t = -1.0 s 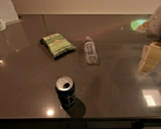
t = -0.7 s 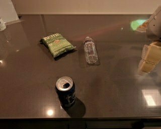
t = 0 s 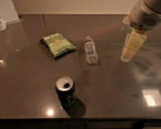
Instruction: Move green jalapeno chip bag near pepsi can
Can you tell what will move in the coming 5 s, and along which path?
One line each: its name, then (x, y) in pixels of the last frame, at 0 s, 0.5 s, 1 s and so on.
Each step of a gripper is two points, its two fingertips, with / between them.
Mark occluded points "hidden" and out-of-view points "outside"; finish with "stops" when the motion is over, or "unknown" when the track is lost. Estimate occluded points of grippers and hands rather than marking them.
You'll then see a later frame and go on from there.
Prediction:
robot gripper: (124, 60)/(124, 22) (109, 54)/(110, 20) (94, 51)/(97, 20) (78, 49)/(83, 22) (68, 49)/(74, 25) (63, 50)/(69, 28) (60, 51)/(66, 30) (58, 52)/(64, 33) (60, 52)/(64, 41) (62, 50)/(64, 45) (64, 47)/(64, 44)

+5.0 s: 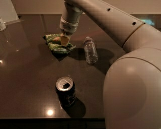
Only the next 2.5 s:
green jalapeno chip bag: (59, 44) (59, 47) (60, 50) (60, 55) (60, 60) (60, 62)
robot gripper: (64, 47)/(64, 44) (66, 49)/(66, 46) (67, 52)/(68, 48) (69, 55)/(69, 52) (70, 60)/(70, 57) (70, 62)/(70, 58)

